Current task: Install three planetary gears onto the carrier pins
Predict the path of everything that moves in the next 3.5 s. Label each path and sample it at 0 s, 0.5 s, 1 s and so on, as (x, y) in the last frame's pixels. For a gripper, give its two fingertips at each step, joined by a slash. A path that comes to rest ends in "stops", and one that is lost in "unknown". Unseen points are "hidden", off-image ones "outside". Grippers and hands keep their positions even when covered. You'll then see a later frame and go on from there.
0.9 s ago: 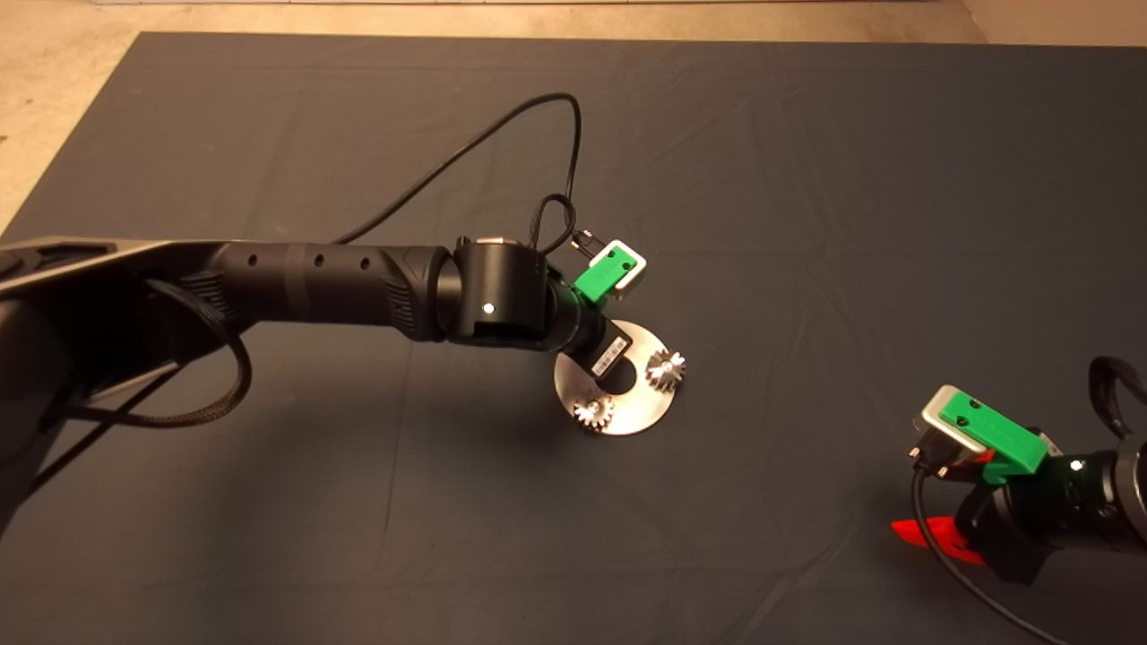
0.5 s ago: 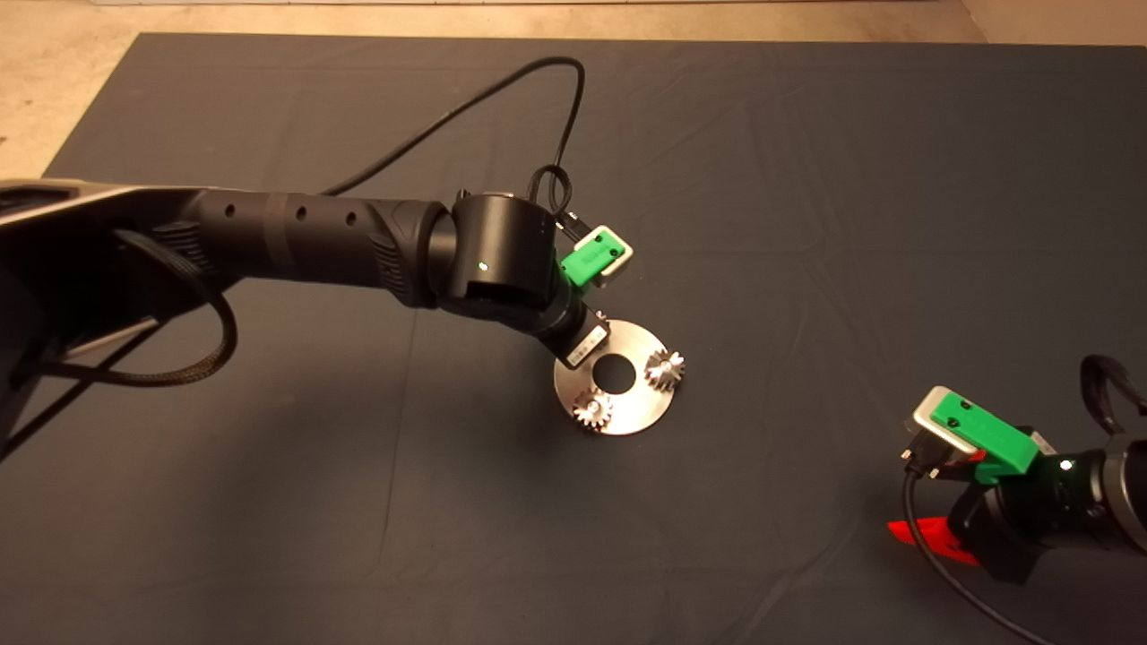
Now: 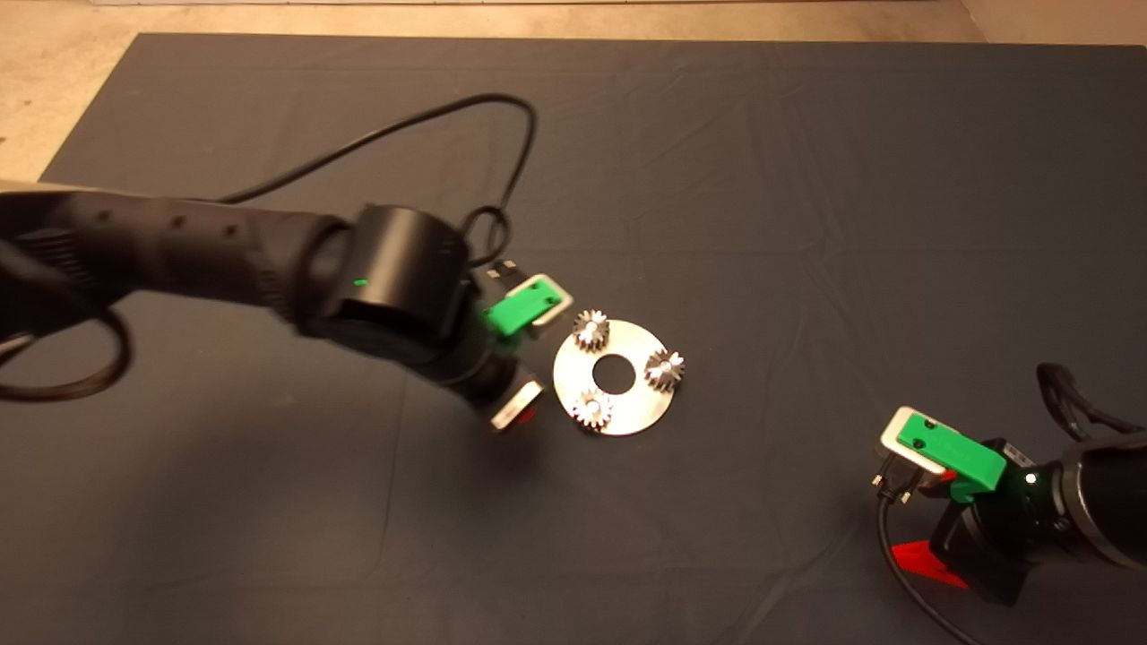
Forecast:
robot's left gripper: (486, 371)/(527, 408) (369, 496)/(422, 535) (358, 487)/(415, 516) (371, 526)/(427, 551) (379, 589)/(435, 612) (384, 590)/(440, 612) stops
robot's right gripper: (890, 545)/(921, 493) (877, 515)/(918, 472) (848, 510)/(888, 474) (836, 542)/(877, 508) (834, 571)/(875, 539) stops

